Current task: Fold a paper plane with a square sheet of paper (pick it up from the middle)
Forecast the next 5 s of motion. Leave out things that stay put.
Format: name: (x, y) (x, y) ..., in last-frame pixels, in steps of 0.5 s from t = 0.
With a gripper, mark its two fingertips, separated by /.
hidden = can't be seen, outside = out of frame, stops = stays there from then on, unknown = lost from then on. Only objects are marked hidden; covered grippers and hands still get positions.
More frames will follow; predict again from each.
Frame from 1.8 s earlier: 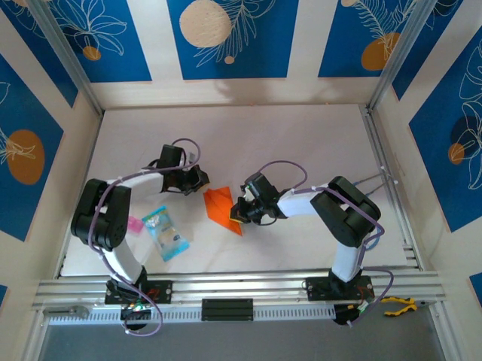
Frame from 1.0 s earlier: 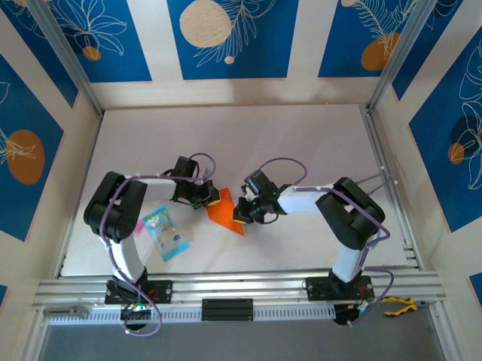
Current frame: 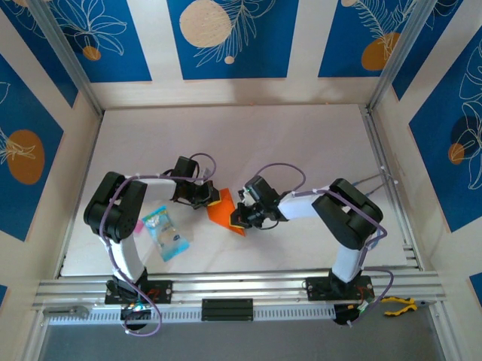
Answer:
robot's left gripper: (219, 200)/(220, 200) (219, 200)/(220, 200) (218, 199)/(218, 199) (218, 199)/(218, 199) (218, 199)/(218, 199) (218, 199)/(218, 199) (218, 199)/(218, 199) (217, 199)/(218, 199) (217, 199)/(218, 199) (216, 198)/(218, 196) (213, 184)/(218, 181)
robot's right gripper: (232, 224)/(232, 224) (241, 233)/(241, 233) (247, 236)/(247, 236) (244, 231)/(249, 234) (242, 231)/(247, 233) (243, 231)/(247, 233) (242, 230)/(246, 233) (239, 225)/(243, 228) (238, 222)/(241, 224) (238, 223)/(239, 223) (243, 221)/(243, 221)

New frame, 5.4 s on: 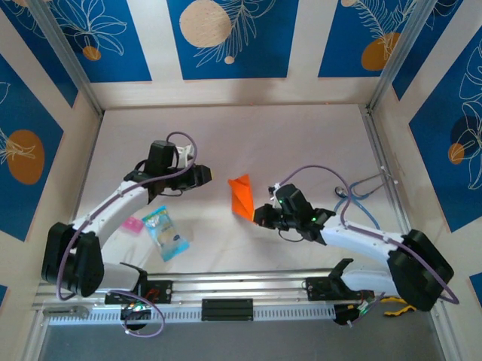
orange folded paper: (242, 199) (261, 186) (266, 181) (270, 182) (270, 186) (260, 197) (249, 203) (248, 204) (248, 205) (245, 208) (242, 211)
robot's left gripper: (207, 178)/(212, 176) (192, 170)/(205, 170) (170, 166)/(196, 165) (167, 173)/(191, 168) (167, 174)/(191, 169) (162, 177)/(187, 171) (164, 177)/(188, 172) (181, 178)/(197, 174) (194, 182)/(204, 178) (206, 185)/(210, 182) (228, 198)/(231, 196)
robot's right gripper: (254, 216)/(255, 216) (271, 208)/(271, 208) (275, 204)/(275, 204) (285, 200)/(286, 200) (281, 201)/(281, 201) (260, 218)/(261, 217) (239, 221)/(248, 216) (252, 211)/(254, 211) (250, 214)/(251, 214) (241, 221)/(242, 221) (236, 222)/(237, 223)

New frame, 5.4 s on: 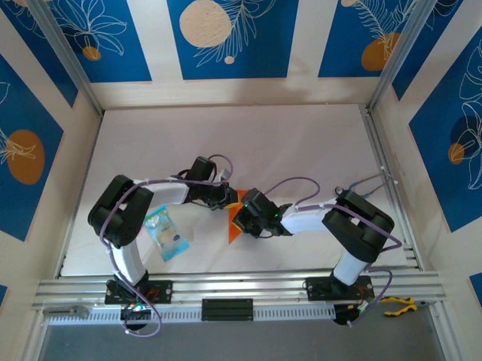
robot's left gripper: (238, 204)/(240, 203) (236, 209)/(237, 209) (236, 209)/(237, 209) (234, 202)/(236, 202) (230, 206)/(231, 206) (229, 208)/(229, 208) (229, 208)/(229, 208) (229, 208)/(229, 208) (229, 208)/(229, 208) (231, 203)/(233, 202) (233, 204)/(235, 203)
robot's right gripper: (236, 222)/(237, 223) (243, 216)/(247, 218) (259, 210)/(265, 214) (257, 213)/(263, 218) (255, 214)/(262, 218) (254, 212)/(261, 217) (251, 211)/(256, 215) (248, 206)/(253, 210) (249, 206)/(252, 208) (253, 207)/(253, 207) (252, 210)/(252, 210)

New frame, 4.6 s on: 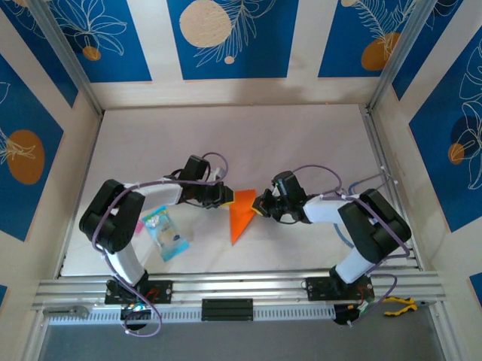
robot's left gripper: (232, 202)/(234, 200) (233, 205)/(234, 205) (233, 208)/(233, 208) (232, 208)/(233, 208) (231, 209)/(233, 208) (232, 198)/(237, 198) (238, 217)/(247, 225) (238, 219)/(244, 228) (237, 216)/(243, 224) stops

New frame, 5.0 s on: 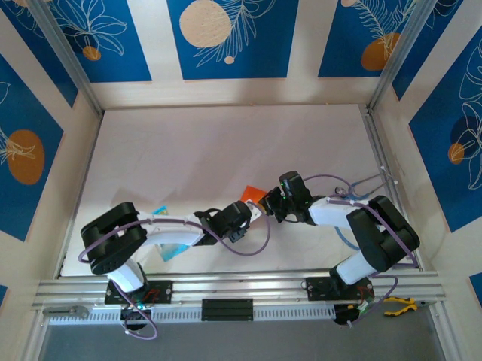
robot's left gripper: (240, 216)/(244, 222) (238, 214)/(244, 222) (240, 217)/(242, 220) (241, 216)/(245, 221) (242, 217)/(246, 222) (243, 216)/(247, 221) (241, 218)/(244, 223) (242, 220)/(244, 223) (245, 222)/(247, 225) stops
robot's right gripper: (260, 204)/(260, 204) (260, 204)/(260, 204) (260, 204)/(260, 204) (261, 203)/(261, 203) (261, 204)/(261, 204) (261, 204)/(261, 204) (261, 204)/(261, 204) (261, 204)/(262, 206) (271, 198)/(279, 208) (278, 208)/(286, 218) (277, 209)/(284, 219)

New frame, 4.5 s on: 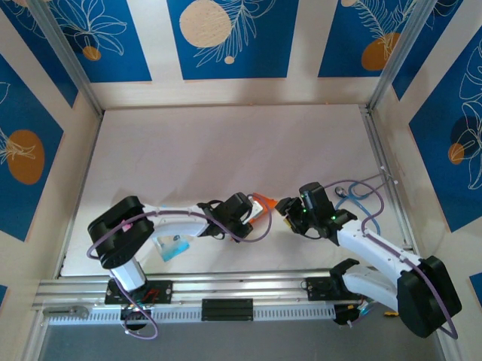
robot's right gripper: (278, 208)/(286, 218) (277, 209)/(284, 219) (274, 212)/(282, 222) (272, 215)/(275, 219) (265, 212)/(266, 213) (253, 207)/(253, 207) (253, 205)/(253, 205) (254, 206)/(254, 206) (253, 205)/(253, 205) (249, 205)/(249, 205) (248, 205)/(248, 205)

